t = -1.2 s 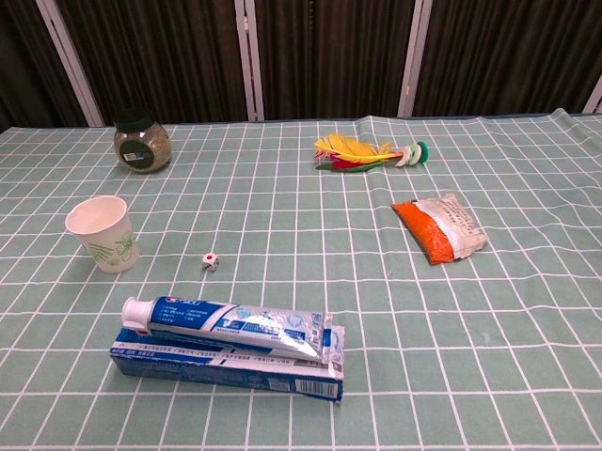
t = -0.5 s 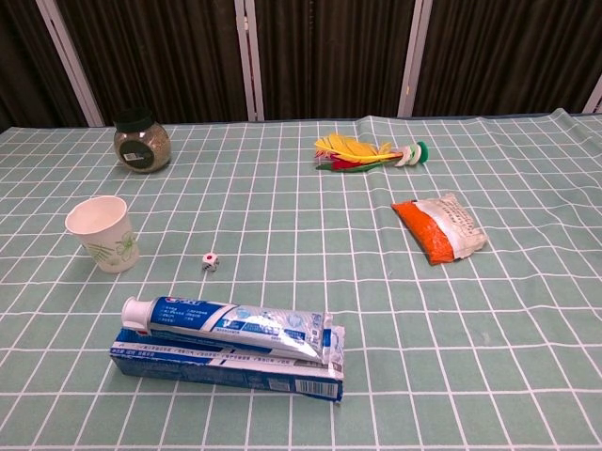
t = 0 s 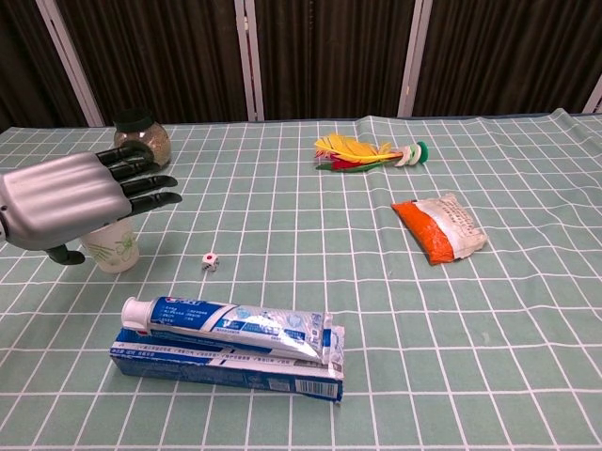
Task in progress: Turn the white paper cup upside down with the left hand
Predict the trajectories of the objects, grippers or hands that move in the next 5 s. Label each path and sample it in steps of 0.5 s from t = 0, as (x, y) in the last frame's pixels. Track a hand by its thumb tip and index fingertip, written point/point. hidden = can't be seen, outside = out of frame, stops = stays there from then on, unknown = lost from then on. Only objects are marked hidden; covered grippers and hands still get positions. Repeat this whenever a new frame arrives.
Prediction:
white paper cup: (104, 235) (105, 234) (96, 220) (112, 207) (124, 230) (129, 223) (125, 232) (114, 242) (109, 235) (132, 197) (183, 189)
left robot hand: (83, 258)/(181, 198) (89, 253)/(164, 214) (83, 238)/(117, 203) (106, 224)/(115, 187) (110, 233)/(128, 192) (97, 234)/(147, 166) (102, 254)/(170, 184) (105, 267)/(157, 216) (116, 259)/(145, 219) (147, 210)/(154, 168) (194, 189)/(187, 150)

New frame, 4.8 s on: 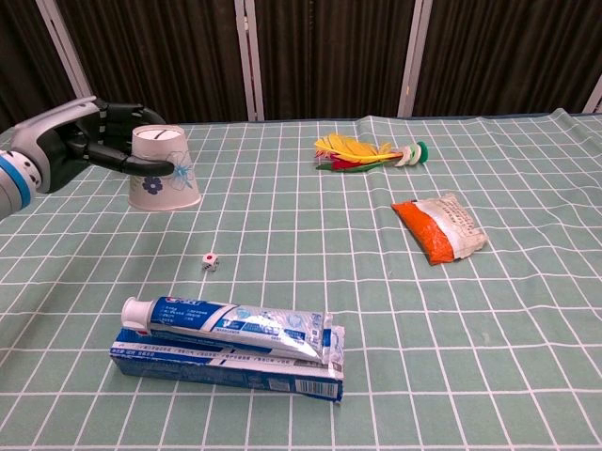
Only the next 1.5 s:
white paper cup: (163, 169) (214, 218) (214, 231) (217, 243)
left robot hand: (173, 169)/(166, 129) (226, 219)/(220, 181) (226, 233)/(224, 195) (204, 206)/(201, 135)

